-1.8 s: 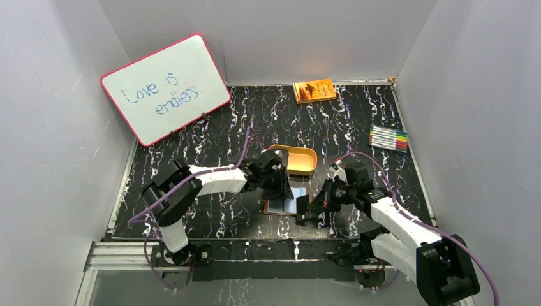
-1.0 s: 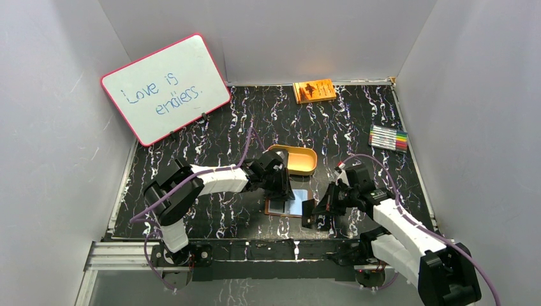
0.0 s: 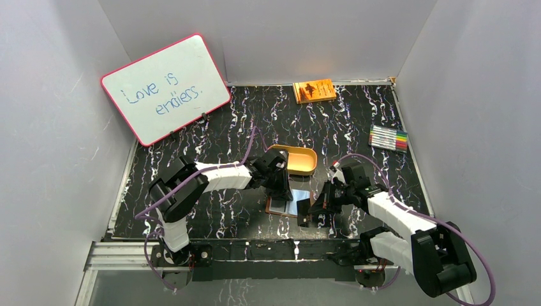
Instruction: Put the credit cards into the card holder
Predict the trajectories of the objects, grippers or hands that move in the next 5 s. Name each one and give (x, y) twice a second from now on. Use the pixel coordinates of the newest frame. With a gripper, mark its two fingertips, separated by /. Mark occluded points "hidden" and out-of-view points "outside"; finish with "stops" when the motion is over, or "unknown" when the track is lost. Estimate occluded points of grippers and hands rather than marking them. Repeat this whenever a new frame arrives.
brown card holder with clear sleeves: (288, 203) (289, 203) (289, 203) (290, 203) (290, 203) (287, 203) (282, 202) stops
robot's left gripper: (291, 199)/(292, 199) (291, 199)/(291, 199) (291, 199)/(291, 199) (291, 199)/(291, 199) (291, 199)/(291, 199) (291, 199)/(291, 199) (287, 198)/(296, 197) (279, 198)/(292, 197) (280, 198)/(287, 198) (281, 198)/(281, 198) (281, 198)/(281, 198)

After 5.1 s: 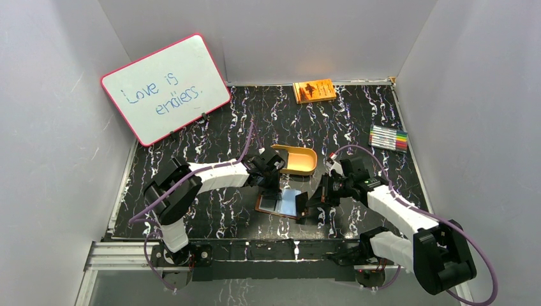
black credit card: (302, 206) (303, 206) (303, 203) (299, 204) (294, 206) (290, 206) (283, 205) (277, 202) (276, 201) stops
robot's left gripper: (281, 198)/(281, 198) (281, 198)/(281, 198) (281, 198)/(281, 198) (281, 198)/(281, 198) (277, 197)/(284, 196) (274, 191)/(286, 190) (262, 183)/(276, 182) (251, 192)/(264, 191) (246, 197)/(258, 195) (240, 200)/(252, 197) (240, 201)/(250, 198)
robot's right gripper: (307, 204)/(307, 204) (308, 204)/(308, 204) (308, 201)/(308, 201) (303, 204)/(303, 204) (298, 203)/(298, 203) (293, 203)/(293, 203) (284, 199)/(284, 199) (280, 199)/(280, 199) stops

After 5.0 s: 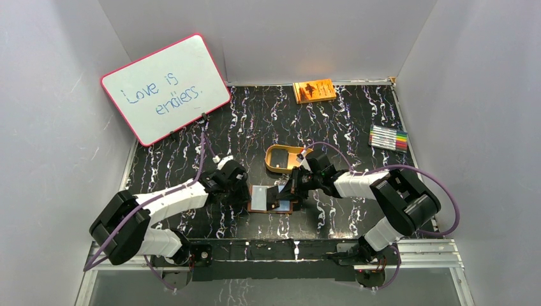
robot's left gripper: (240, 201)/(250, 198) (238, 203)/(245, 201) (238, 203)/(242, 202) (241, 201)/(243, 200) (242, 200)/(244, 200) (244, 200)/(246, 199) (245, 200)/(247, 199) (246, 200)/(248, 199) (248, 200)/(249, 200) stops

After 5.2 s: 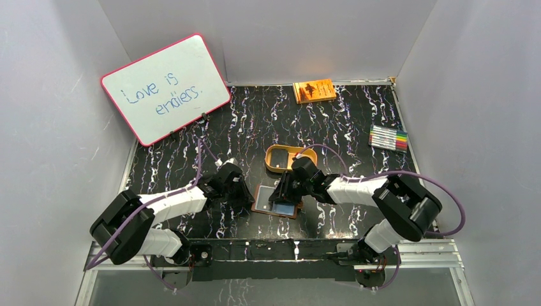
black credit card: (280, 158) (280, 158) (280, 158) (280, 158) (280, 158) (280, 158) (280, 158) (281, 158) (286, 159) (291, 157) (293, 152)
robot's left gripper: (252, 202)/(254, 202) (250, 205)/(252, 204) (236, 200)/(245, 197) (230, 201)/(244, 196) (228, 204)/(242, 199) (227, 205)/(240, 200) (228, 204)/(241, 199) (227, 205)/(240, 199) (227, 205)/(240, 200) (227, 205)/(240, 200) (227, 199)/(240, 194)
robot's right gripper: (270, 198)/(276, 201) (277, 193)/(288, 195) (294, 156)/(305, 160) (280, 153)/(295, 158) (282, 158)/(293, 161) (286, 159)/(291, 160) (282, 159)/(290, 162) (289, 161)/(291, 162) (292, 161)/(293, 162) (299, 159)/(299, 159) (298, 151)/(298, 151)

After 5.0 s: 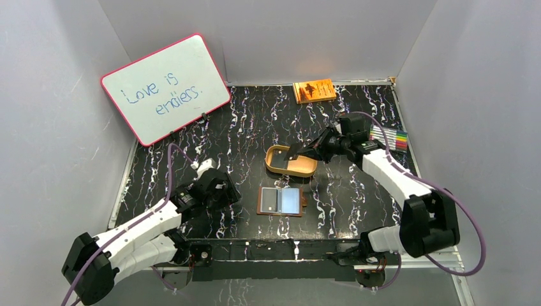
black credit card: (293, 151) (292, 150) (305, 197) (305, 207) (304, 209) (302, 211) (299, 211) (298, 212) stops
robot's left gripper: (227, 201)/(240, 196) (227, 196)/(240, 191) (248, 195)/(264, 192) (268, 192)/(283, 190) (278, 196)/(292, 194) (278, 197)/(291, 196) (278, 198)/(292, 196) (277, 198)/(291, 196) (281, 196)/(294, 194) (283, 196)/(290, 196) (282, 197)/(288, 196)
robot's right gripper: (299, 152)/(299, 152) (298, 151)/(298, 151) (312, 198)/(312, 198) (311, 208)/(311, 208) (309, 206)/(309, 206) (307, 210)/(307, 210) (304, 209)/(304, 209) (301, 207)/(301, 207) (303, 210)/(303, 210) stops

